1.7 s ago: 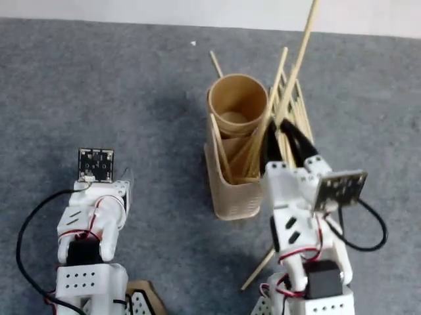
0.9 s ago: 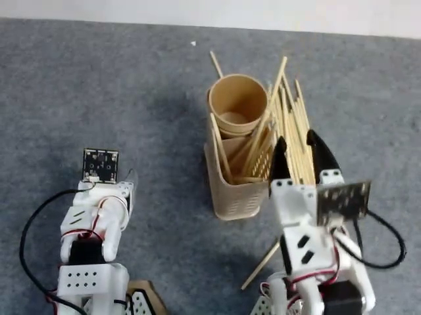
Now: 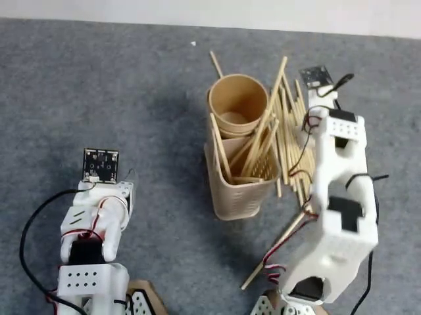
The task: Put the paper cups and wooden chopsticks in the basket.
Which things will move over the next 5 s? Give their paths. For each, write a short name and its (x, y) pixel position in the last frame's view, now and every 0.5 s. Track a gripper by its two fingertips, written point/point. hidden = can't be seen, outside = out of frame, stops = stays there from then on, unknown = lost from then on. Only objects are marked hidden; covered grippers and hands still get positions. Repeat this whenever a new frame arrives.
wooden chopstick: (307, 127) (312, 127) (315, 119) (318, 79) (302, 89) (275, 134) (261, 154) stops
wooden chopstick: (301, 148) (301, 148) (301, 148) (301, 148) (301, 148) (301, 148) (301, 148) (301, 148) (306, 147) (313, 145) (321, 143)
wooden chopstick: (303, 138) (304, 140) (307, 140) (317, 135) (320, 133) stops
wooden chopstick: (295, 121) (295, 121) (295, 121) (295, 121) (295, 121) (295, 121) (295, 121) (295, 121) (301, 123) (310, 126) (319, 129)
wooden chopstick: (307, 146) (310, 145) (311, 145) (308, 145) (307, 146) (307, 146) (307, 146) (307, 146) (320, 143) (341, 139) (362, 134)
right gripper: (301, 142)/(326, 135) (310, 140)/(323, 136) (314, 129)/(321, 128) (312, 82)/(322, 83) (296, 85)/(312, 83) (272, 120)/(295, 113) (294, 123)/(325, 116) (298, 138)/(325, 130) (303, 143)/(328, 134) (308, 141)/(332, 132) (313, 139)/(336, 130)

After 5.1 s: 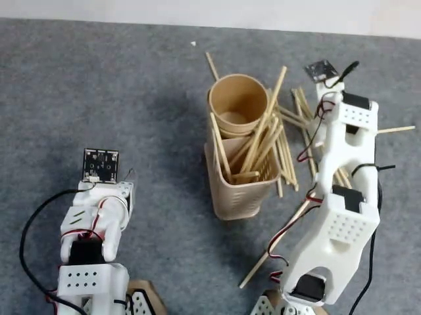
wooden chopstick: (322, 143) (321, 143) (319, 143) (324, 126) (334, 97) (335, 52) (286, 66) (265, 115) (263, 150) (263, 156) (263, 156)
wooden chopstick: (296, 179) (298, 179) (300, 180) (302, 181) (303, 182) stops
right gripper: (314, 138)/(337, 130) (314, 140)/(330, 133) (313, 141)/(324, 135) (319, 129)/(327, 126) (329, 109)/(338, 108) (328, 70)/(340, 72) (278, 51)/(294, 53) (257, 107)/(273, 105) (264, 106)/(297, 96) (321, 96)/(360, 92) (317, 123)/(346, 116)

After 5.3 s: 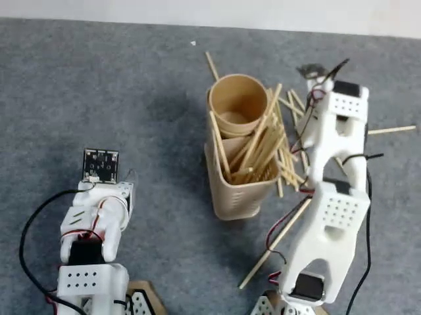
wooden chopstick: (284, 139) (284, 139) (284, 139) (284, 138) (292, 135) (306, 124) (336, 56) (322, 62) (308, 82) (273, 92) (260, 113)
wooden chopstick: (323, 129) (323, 129) (323, 129) (323, 129) (326, 128) (330, 128) stops
right gripper: (301, 133)/(326, 125) (294, 135)/(317, 127) (287, 138)/(307, 129) (281, 140)/(296, 133) (290, 138)/(297, 135) (303, 127)/(310, 124) (332, 71)/(339, 72) (317, 73)/(326, 74) (299, 73)/(313, 75) (264, 89)/(277, 91) (262, 117)/(279, 114)

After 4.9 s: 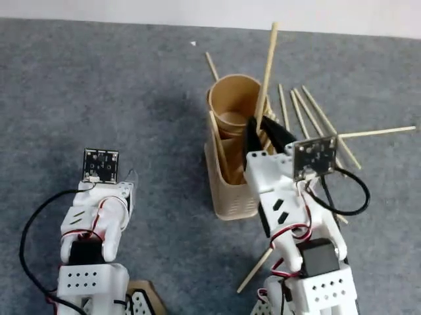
wooden chopstick: (262, 104) (255, 151) stops
wooden chopstick: (320, 133) (320, 133) (320, 133) (320, 133) (319, 133) (324, 98) (329, 63) (296, 74) (281, 106) (279, 113) (279, 113)
wooden chopstick: (332, 127) (332, 127) (332, 127) (332, 127) (332, 128) (343, 135) (353, 143) (372, 160) (376, 163) stops
wooden chopstick: (366, 133) (366, 133) (366, 133) (366, 133) (363, 134) (364, 138) (364, 142) stops
right gripper: (253, 118)/(264, 117) (298, 112)/(338, 100) (351, 119)/(389, 123) (322, 148)/(347, 138) (321, 152)/(334, 146) (322, 106)/(334, 103) (323, 60)/(335, 60) (288, 77)/(299, 78) (273, 109)/(301, 104) (321, 108)/(360, 107) (347, 121)/(381, 126)

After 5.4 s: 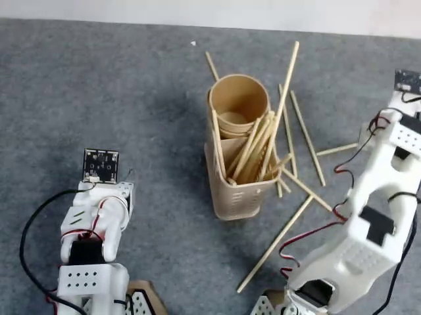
wooden chopstick: (376, 163) (370, 158) (364, 153) (358, 135) (353, 71) (316, 35) (316, 79) (290, 83) (262, 94) (258, 139) (259, 150)
wooden chopstick: (364, 143) (363, 142) (363, 140) (361, 126) (357, 58) (320, 25) (320, 64) (293, 71) (267, 98) (260, 139) (259, 147)
right gripper: (362, 136)/(388, 146) (360, 138)/(379, 145) (358, 140)/(371, 145) (357, 123)/(366, 126) (365, 30)/(377, 33) (322, 2)/(334, 6) (317, 48)/(329, 51) (288, 60)/(299, 62) (262, 85)/(271, 85) (272, 112)/(294, 105) (333, 117)/(363, 115)

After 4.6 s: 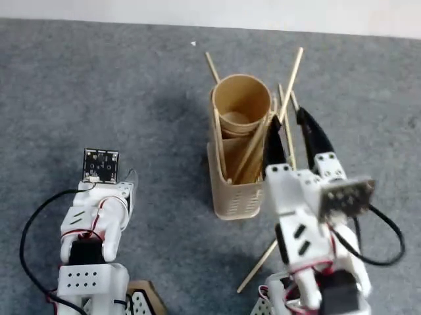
beige plastic basket: (241, 159) (241, 159) (241, 159) (238, 159) (224, 159) (229, 158) (225, 156) (200, 153) (182, 150) (173, 144) (166, 140)
stack of brown paper cups: (241, 106) (241, 106) (241, 106) (235, 106) (213, 106) (221, 104) (226, 101) (212, 99) (198, 95) (184, 89) (173, 85)
wooden chopstick: (257, 155) (257, 155) (257, 155) (252, 155) (236, 153) (241, 152) (237, 150) (211, 149) (192, 146) (183, 139) (176, 133)
wooden chopstick: (254, 152) (254, 152) (254, 152) (249, 152) (232, 152) (237, 150) (233, 148) (209, 147) (190, 144) (180, 137) (172, 132)
wooden chopstick: (259, 156) (259, 156) (259, 156) (255, 156) (239, 154) (244, 153) (240, 151) (214, 151) (195, 148) (186, 141) (179, 135)
wooden chopstick: (255, 151) (255, 151) (255, 151) (251, 151) (235, 149) (240, 148) (236, 146) (212, 146) (193, 143) (183, 136) (175, 130)
wooden chopstick: (281, 116) (281, 116) (281, 116) (275, 117) (251, 119) (258, 120) (256, 123) (234, 133) (215, 136) (202, 127) (191, 120)
wooden chopstick: (259, 150) (259, 150) (259, 150) (254, 149) (239, 148) (244, 147) (241, 146) (216, 146) (197, 143) (188, 136) (180, 130)
wooden chopstick: (259, 147) (259, 147) (259, 147) (255, 147) (241, 146) (246, 145) (242, 144) (218, 144) (199, 142) (190, 134) (182, 129)
wooden chopstick: (304, 188) (304, 188) (304, 188) (304, 187) (307, 185) (312, 181) (311, 177) (302, 177) (297, 177) stops
left gripper: (112, 194)/(106, 194) (112, 194)/(106, 194) (112, 194)/(106, 194) (112, 194)/(106, 194) (124, 188)/(117, 188) (171, 164)/(165, 161) (178, 151)/(172, 147) (158, 133)/(152, 130) (130, 128)/(124, 125) (90, 141)/(83, 139) (65, 161)/(57, 160)
right gripper: (275, 116)/(301, 108) (348, 117)/(379, 117) (314, 148)/(340, 145) (283, 174)/(305, 169) (267, 178)/(290, 172) (270, 182)/(292, 177) (266, 183)/(288, 177) (246, 184)/(267, 175) (244, 181)/(266, 172) (269, 171)/(293, 165) (290, 164)/(314, 158)

